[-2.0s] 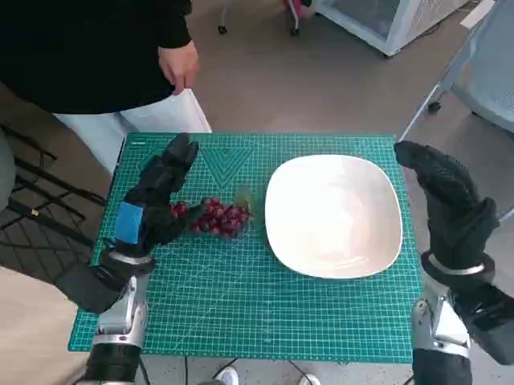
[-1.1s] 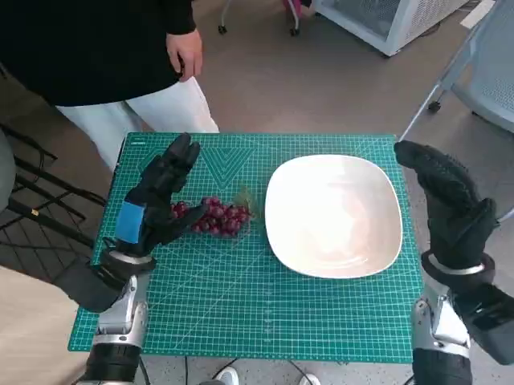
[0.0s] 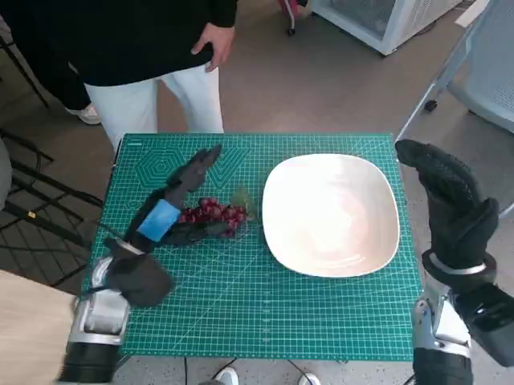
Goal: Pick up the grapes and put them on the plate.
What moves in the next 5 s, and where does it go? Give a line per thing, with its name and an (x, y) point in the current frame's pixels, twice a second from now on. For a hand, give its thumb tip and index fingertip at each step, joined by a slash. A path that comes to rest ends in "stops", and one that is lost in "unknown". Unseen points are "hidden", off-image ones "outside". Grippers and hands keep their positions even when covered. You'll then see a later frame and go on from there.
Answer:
bunch of red grapes: (214, 216) (214, 216) (214, 216) (214, 216) (214, 216) (214, 216) (217, 212) (220, 208) stops
left black-gloved robot hand: (227, 227)/(219, 148) (221, 236)/(231, 168) (222, 235)/(237, 170) (222, 233)/(238, 172) (219, 225)/(232, 169) (222, 225)/(230, 178) (224, 222)/(233, 180) (226, 220)/(235, 183) (229, 217)/(237, 185) stops
human hand: (194, 52)/(208, 71) (213, 41)/(225, 63) (219, 39)/(229, 57) (224, 39)/(232, 55) (223, 41)/(232, 55) (227, 42)/(234, 55) (229, 43)/(236, 56) (232, 43)/(238, 56) stops

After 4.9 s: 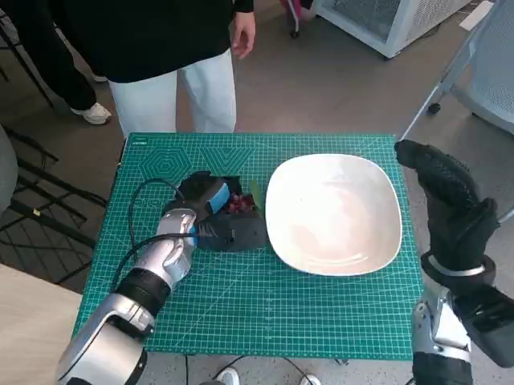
bunch of red grapes: (221, 205) (218, 205) (210, 195) (206, 183) (202, 170) (224, 173) (284, 179) (333, 189) (347, 196) (339, 200) (332, 206)
left black-gloved robot hand: (228, 217)/(239, 188) (226, 217)/(236, 189) (220, 209)/(231, 177) (216, 197)/(229, 162) (213, 185)/(226, 145) (234, 189)/(248, 148) (292, 194)/(310, 154) (341, 204)/(362, 164) (355, 211)/(376, 172) (348, 214)/(367, 178) (342, 222)/(366, 177)
right black-gloved robot hand: (491, 201)/(398, 145) (490, 198)/(397, 144) (489, 197)/(396, 142) (488, 196)/(396, 142) (487, 196)/(395, 141) (490, 197)/(398, 141) (498, 200)/(403, 143) (508, 204)/(411, 145) (512, 206)/(415, 147) stops

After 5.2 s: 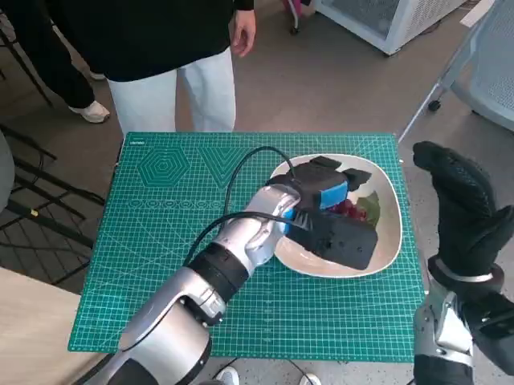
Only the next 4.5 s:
left black-gloved robot hand: (341, 226)/(369, 176) (345, 214)/(372, 149) (300, 172)/(297, 97) (248, 185)/(239, 113) (227, 199)/(218, 128) (220, 206)/(212, 133) (216, 210)/(209, 138) (213, 213)/(207, 143) (209, 217)/(208, 147) (206, 220)/(209, 149)
right black-gloved robot hand: (512, 208)/(417, 148) (508, 207)/(411, 147) (508, 207)/(411, 147) (505, 206)/(408, 146) (502, 206)/(405, 146) (497, 206)/(402, 147) (493, 206)/(400, 148) (488, 205)/(397, 149) (484, 204)/(396, 149) (483, 202)/(395, 148)
human hand: (234, 44)/(240, 56) (230, 44)/(237, 56) (234, 43)/(239, 55) (237, 44)/(242, 56) (234, 47)/(240, 59) (223, 51)/(229, 63) (207, 55)/(213, 67) (191, 59)/(197, 71) (180, 64)/(187, 75) (176, 67)/(182, 78)

